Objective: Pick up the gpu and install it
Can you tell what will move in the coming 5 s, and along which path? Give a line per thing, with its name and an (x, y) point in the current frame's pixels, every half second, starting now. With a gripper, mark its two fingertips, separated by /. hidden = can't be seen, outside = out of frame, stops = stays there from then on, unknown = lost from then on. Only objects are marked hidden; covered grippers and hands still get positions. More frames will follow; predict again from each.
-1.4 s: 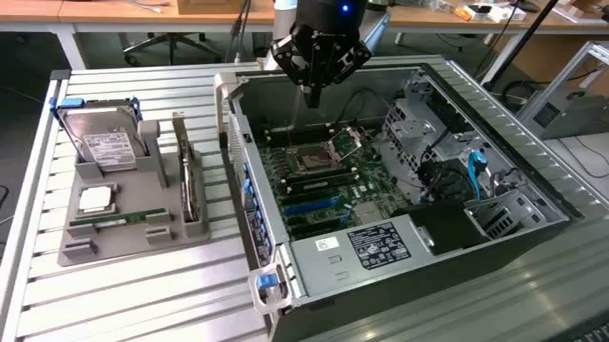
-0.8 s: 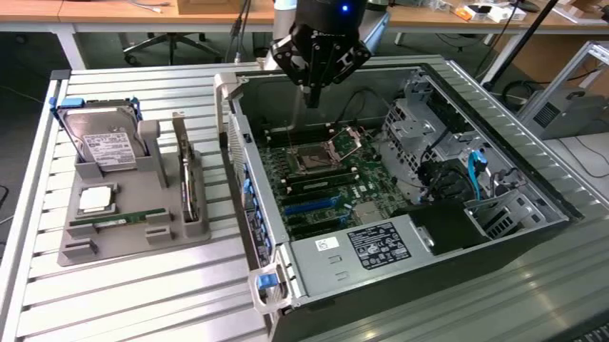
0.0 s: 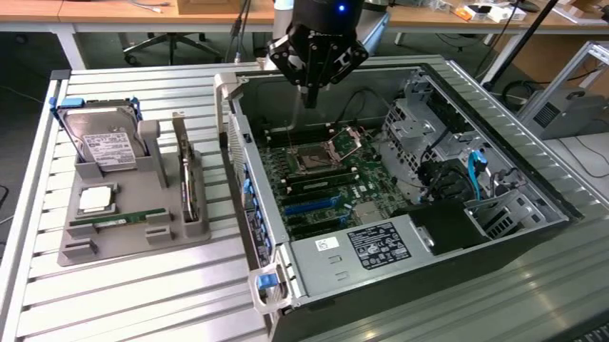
gripper: (309, 103)/(308, 103) (307, 103)/(307, 103) (307, 103)/(306, 103) (306, 103)/(306, 103) (305, 103)/(305, 103) (301, 104)/(301, 104) (300, 104)/(300, 104) (296, 105)/(296, 105) stops

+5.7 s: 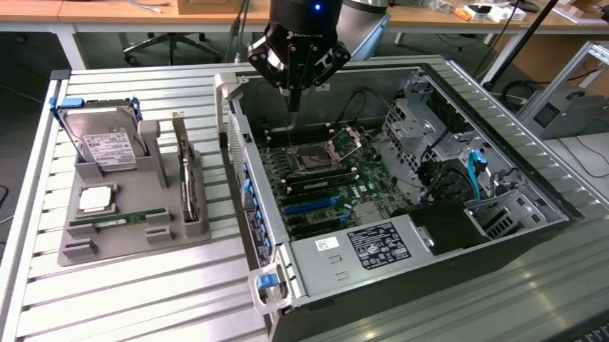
gripper: (292, 106)/(291, 106) (291, 106)/(290, 106) (290, 107)/(290, 107) (289, 107)/(289, 107) (287, 107)/(287, 107) (285, 107)/(285, 107) (283, 107)/(283, 107) stops

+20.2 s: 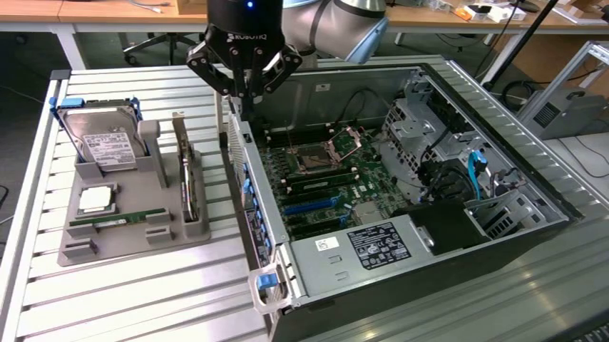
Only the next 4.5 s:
gripper: (247, 116)/(247, 116) (245, 116)/(245, 116) (244, 116)/(243, 116) (242, 116)/(242, 116) (240, 117)/(240, 117) (239, 117)/(238, 117) (237, 117)/(236, 117) stops

